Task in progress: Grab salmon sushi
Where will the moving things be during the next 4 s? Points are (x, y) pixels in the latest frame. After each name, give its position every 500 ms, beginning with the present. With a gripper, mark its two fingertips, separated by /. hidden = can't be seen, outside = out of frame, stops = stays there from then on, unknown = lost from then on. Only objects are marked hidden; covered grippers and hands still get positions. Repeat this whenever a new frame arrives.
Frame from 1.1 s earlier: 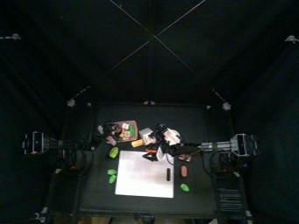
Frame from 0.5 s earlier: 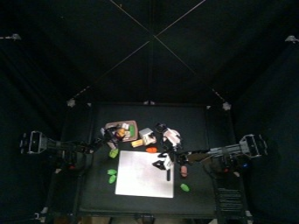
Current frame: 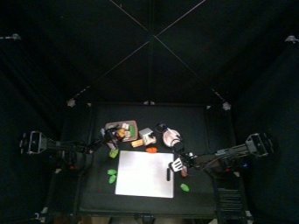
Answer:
robot's right gripper: (171, 165)/(179, 160) (180, 162)/(189, 157) (185, 161)/(192, 154) (187, 163)/(193, 154) (187, 164)/(191, 155) (185, 164)/(189, 155) stops

